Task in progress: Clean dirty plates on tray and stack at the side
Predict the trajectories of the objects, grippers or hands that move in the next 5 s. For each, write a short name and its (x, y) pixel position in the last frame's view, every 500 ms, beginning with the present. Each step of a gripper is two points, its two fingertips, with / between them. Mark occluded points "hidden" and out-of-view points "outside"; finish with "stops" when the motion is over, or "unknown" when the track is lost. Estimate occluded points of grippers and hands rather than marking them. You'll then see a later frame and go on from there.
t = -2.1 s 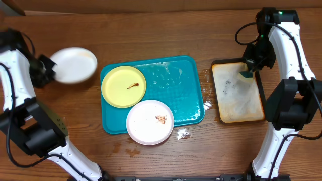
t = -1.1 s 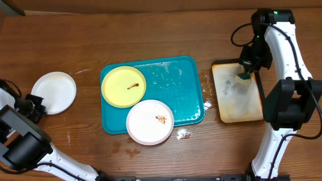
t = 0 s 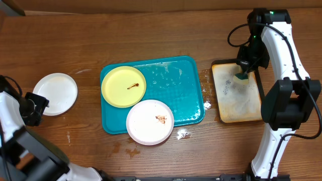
yellow and green sponge: (241, 75) (239, 80) (233, 90) (228, 96) (229, 92) (231, 88) stops
robot's left gripper: (43, 119)/(48, 107) (81, 93)/(92, 85) (96, 90)/(111, 84) (99, 92)/(114, 88) (104, 94)/(113, 92) (104, 94)/(113, 93) (106, 93)/(115, 91) (94, 92)/(103, 88) (100, 89)/(108, 86) (104, 93)/(112, 90) (102, 86)/(112, 82)
robot's right gripper: (246, 73)/(246, 73) (244, 76)/(245, 76) (233, 93)/(233, 93) (231, 95)/(231, 95) (234, 86)/(234, 86) stops

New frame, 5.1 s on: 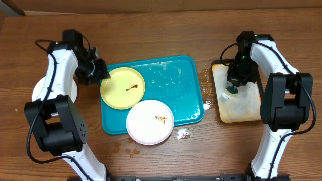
yellow plate: (123, 88) (123, 88) (123, 88) (126, 88) (128, 87) (129, 87) (129, 86) (130, 86) (132, 85) (137, 81) (145, 76)
yellow and green sponge: (232, 90) (232, 90) (232, 90) (232, 90) (232, 91) (232, 91) (232, 91) (232, 92) (232, 92) (233, 91) (231, 83)
robot's left gripper: (100, 81)/(109, 78) (98, 93)/(108, 89) (99, 92)/(106, 90) (101, 93)/(107, 91) (107, 92)/(115, 91) (104, 86)/(113, 83) (104, 81)/(113, 79) (107, 82)/(115, 80) (112, 85)/(115, 84) (116, 85)/(116, 85) (126, 73)/(126, 73)
robot's right gripper: (235, 87)/(235, 87) (235, 87)/(235, 87) (235, 87)/(235, 87) (235, 88)/(235, 88) (235, 88)/(235, 88) (235, 88)/(235, 88) (235, 88)/(235, 88) (236, 89)/(236, 89) (236, 89)/(236, 89) (236, 89)/(236, 89) (235, 76)/(235, 76)

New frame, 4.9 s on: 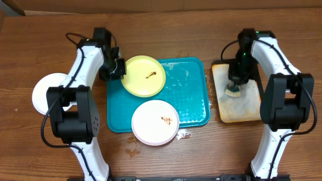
yellow plate: (143, 76) (149, 75) (144, 77) (159, 81) (160, 83) (161, 84) (165, 83) (163, 85) stops
pale pink plate: (155, 123) (155, 123) (155, 123) (155, 125) (155, 126) (155, 127) (155, 128) (155, 129) (154, 129) (154, 132) (155, 138)
yellow and green sponge: (233, 89) (225, 60) (196, 64) (162, 69) (159, 79) (157, 88) (177, 84) (166, 82) (165, 89) (171, 84) (153, 85)
robot's left gripper: (123, 77)/(123, 77) (126, 76)/(126, 76) (125, 78)/(125, 78) (138, 82)/(139, 82) (139, 83)/(139, 83) (140, 84)/(140, 84) (143, 85)/(143, 85) (141, 86)/(141, 86) stops
robot's right gripper: (236, 83)/(236, 83) (226, 59)/(226, 59) (193, 64)/(193, 64) (163, 69)/(163, 69) (172, 84)/(172, 84) (160, 85)/(160, 85) (184, 83)/(184, 83) (170, 78)/(170, 78) (166, 88)/(166, 88) (179, 81)/(179, 81) (153, 81)/(153, 81)

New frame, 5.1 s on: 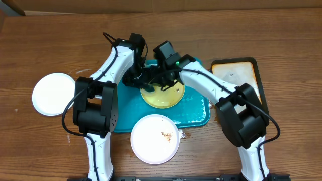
yellow plate: (163, 87) (163, 87) (164, 87) (158, 88) (150, 90) (142, 86) (134, 73) (125, 65) (116, 60) (112, 56) (111, 52)
yellow and green sponge: (148, 86) (155, 91) (173, 86) (181, 81) (186, 75) (189, 72) (188, 71) (188, 72) (195, 70) (201, 69) (201, 69)
robot's left gripper: (141, 88)/(141, 88) (141, 88)/(142, 88) (142, 89)/(143, 89) (143, 90)/(144, 90) (136, 90)/(136, 90) (117, 84)/(118, 84) (110, 65)/(110, 65) (109, 58)/(109, 58) (100, 54)/(100, 55) (96, 51)/(96, 51) (99, 49)/(99, 49)
robot's right gripper: (150, 83)/(150, 83) (159, 91)/(159, 91) (182, 86)/(182, 86) (187, 84)/(187, 84) (194, 66)/(194, 66) (193, 68)/(193, 68) (191, 67)/(191, 67) (191, 67)/(191, 67) (199, 66)/(199, 66) (204, 65)/(204, 65) (204, 65)/(204, 65)

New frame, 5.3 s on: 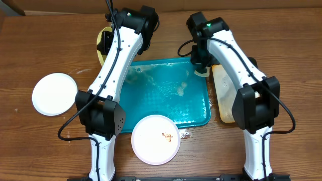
yellow plate: (111, 50) (122, 55) (132, 61) (108, 52) (61, 64) (56, 79) (61, 91) (53, 98) (54, 94) stops
yellow and green sponge: (202, 69) (206, 69) (210, 69) (211, 71) (210, 72) (210, 74) stops
robot's left gripper: (99, 49)/(99, 49) (110, 49)/(110, 49) (114, 59)/(114, 59) (84, 60)/(84, 60) (40, 77)/(40, 76) (35, 94)/(35, 94) (50, 111)/(50, 111) (39, 121)/(39, 121) (49, 115)/(54, 105) (46, 95)/(48, 91) (109, 75)/(112, 74)
robot's right gripper: (206, 64)/(207, 64) (215, 63)/(215, 63) (215, 65)/(215, 65) (216, 67)/(216, 67) (215, 68)/(215, 68) (214, 70)/(215, 70) (215, 71)/(215, 71) (215, 71)/(215, 71) (215, 71)/(215, 71) (214, 71)/(214, 71) (212, 70)/(212, 70)

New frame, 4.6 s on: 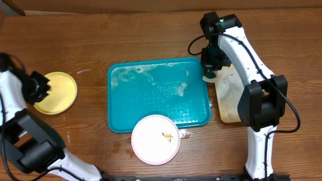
pale pink plate: (156, 140) (156, 140) (156, 140) (156, 140) (156, 140) (160, 136) (165, 116) (158, 103) (160, 101) stops
yellow and green sponge: (210, 75) (209, 75) (209, 76) (208, 76) (208, 77) (208, 77) (205, 78) (187, 80) (167, 84) (159, 84) (155, 92)
robot's left gripper: (50, 93)/(52, 90) (119, 75)/(126, 75) (124, 94)/(138, 96) (136, 100)/(150, 103) (134, 117)/(146, 120) (144, 125)/(145, 125) (142, 113)/(142, 113) (133, 104)/(133, 104) (137, 101)/(137, 101) stops
robot's right gripper: (214, 70)/(214, 70) (212, 70)/(212, 70) (212, 71)/(212, 71) (212, 72)/(212, 72) (212, 72)/(212, 72) (212, 72)/(212, 72) (212, 73)/(212, 73) (191, 77)/(191, 77) (166, 85)/(166, 85) (167, 81)/(168, 81) (158, 89)/(158, 89)

